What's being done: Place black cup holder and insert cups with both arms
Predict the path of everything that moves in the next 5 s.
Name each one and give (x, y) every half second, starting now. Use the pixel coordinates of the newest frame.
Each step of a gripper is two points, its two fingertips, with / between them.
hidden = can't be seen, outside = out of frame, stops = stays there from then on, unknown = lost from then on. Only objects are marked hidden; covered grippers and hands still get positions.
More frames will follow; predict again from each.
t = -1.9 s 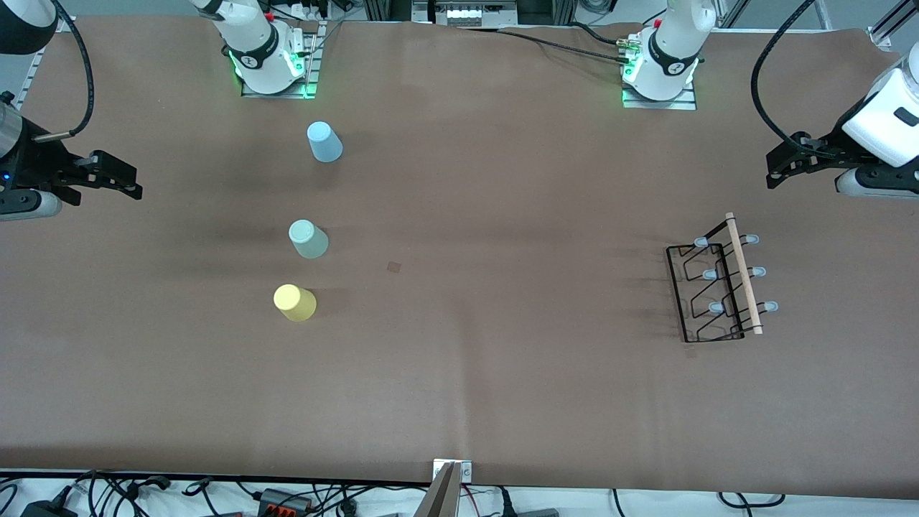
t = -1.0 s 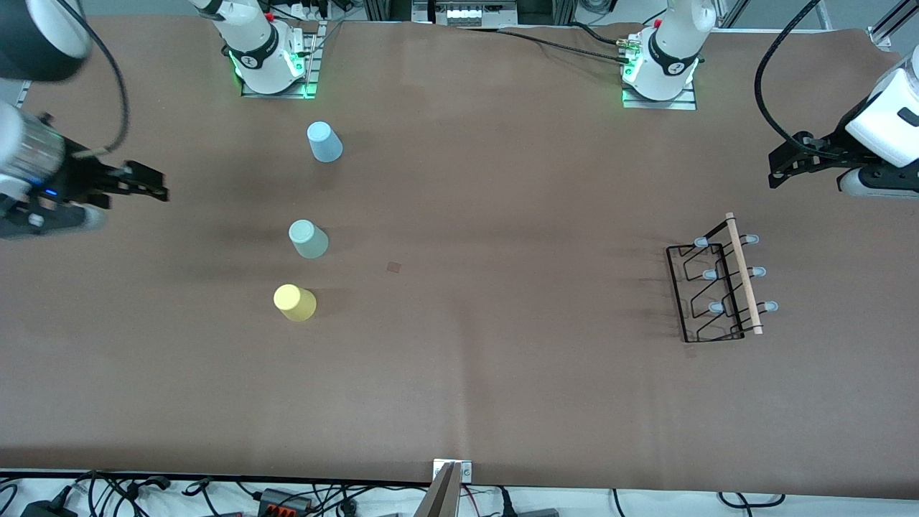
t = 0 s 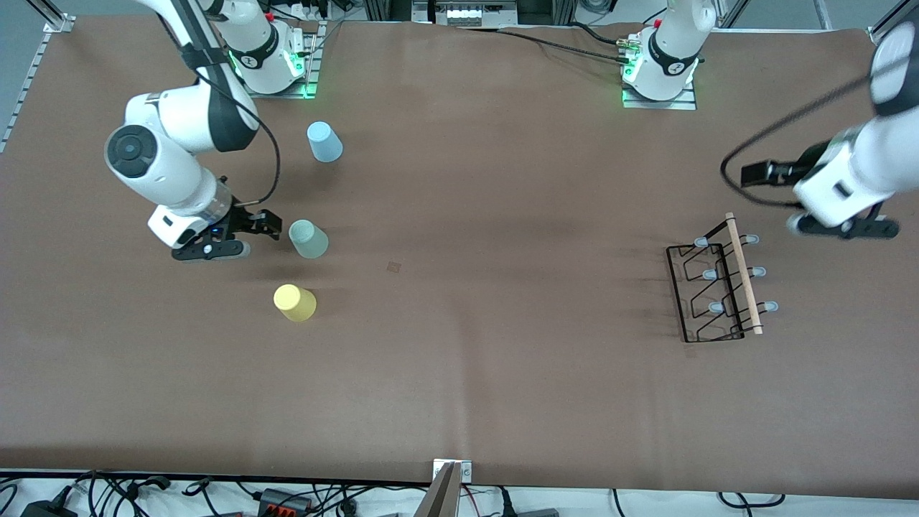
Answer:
black wire cup holder with wooden handle: (718, 281) (718, 281) (718, 281) (718, 281) (717, 281) (719, 276) (708, 277) (617, 270) (568, 263) (521, 257) (475, 250)
pale green cup: (309, 238) (309, 238) (309, 238) (309, 238) (309, 238) (309, 238) (309, 238) (307, 241) (301, 242) (295, 243) (289, 244)
robot's left gripper: (747, 180)/(801, 182) (736, 256)/(782, 255) (717, 273)/(760, 272) (725, 269)/(744, 268) (734, 270)/(742, 269) (736, 266)/(744, 265) (726, 263)/(734, 263) (634, 251)/(642, 253) (520, 234)/(528, 235) (476, 227)/(483, 228) (473, 228)/(480, 228)
robot's right gripper: (233, 241)/(274, 237) (271, 242)/(310, 242) (279, 243)/(317, 243) (284, 240)/(321, 239) (288, 237)/(324, 236) (287, 238)/(323, 237) (286, 239)/(322, 239) (292, 241)/(318, 241) (290, 242)/(317, 241) (271, 244)/(299, 241) (269, 244)/(297, 241)

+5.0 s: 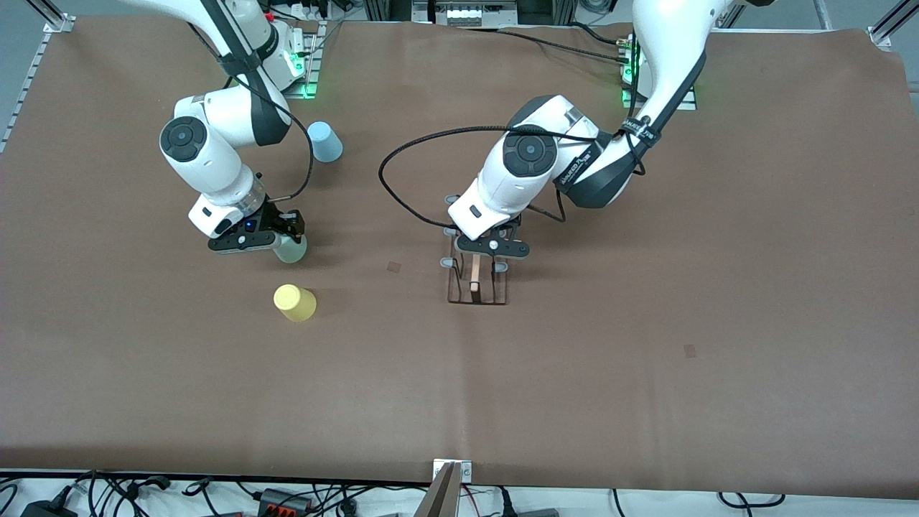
pale green cup: (289, 244) (290, 239) (294, 227) (302, 212) (421, 172) (445, 190) (448, 197) (448, 214) stops
robot's left gripper: (473, 228)/(481, 228) (471, 231)/(478, 232) (491, 243)/(519, 245) (631, 234)/(682, 236) (735, 201)/(791, 206) (785, 184)/(844, 191) (772, 182)/(832, 192) (777, 189)/(837, 194) (775, 192)/(835, 197) (780, 196)/(840, 200) (785, 198)/(845, 201)
robot's right gripper: (269, 244)/(297, 241) (268, 244)/(296, 241) (268, 244)/(295, 241) (281, 208)/(311, 209) (410, 163)/(439, 171) (430, 181)/(457, 189) (434, 188)/(460, 196) (425, 193)/(463, 203) (318, 250)/(360, 251) (270, 296)/(310, 290) (275, 303)/(313, 297)

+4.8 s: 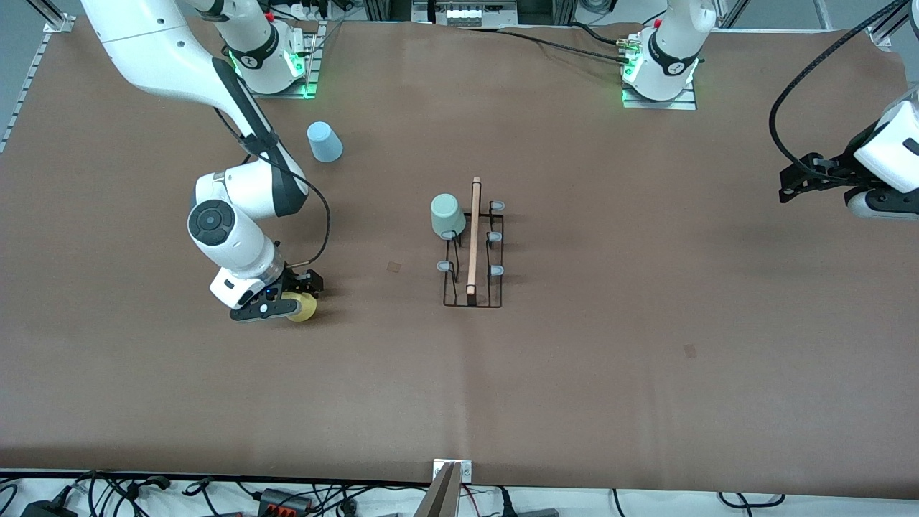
yellow cup: (297, 303) (323, 291) (348, 278) (378, 269) (417, 264) (446, 266) stops
robot's left gripper: (784, 198)/(844, 201) (787, 199)/(847, 201) (783, 199)/(843, 201) (785, 199)/(845, 200) (789, 200)/(849, 200) (790, 200)/(850, 200) (784, 200)/(843, 200) (779, 192)/(839, 193) (773, 190)/(833, 192) stops
robot's right gripper: (275, 302)/(314, 296) (279, 305)/(309, 300) (272, 301)/(301, 297) (377, 252)/(407, 256) (419, 252)/(447, 260) (429, 252)/(457, 259) (375, 246)/(419, 254) (170, 215)/(227, 216) (63, 182)/(120, 189) (59, 187)/(113, 195) (61, 192)/(115, 199)

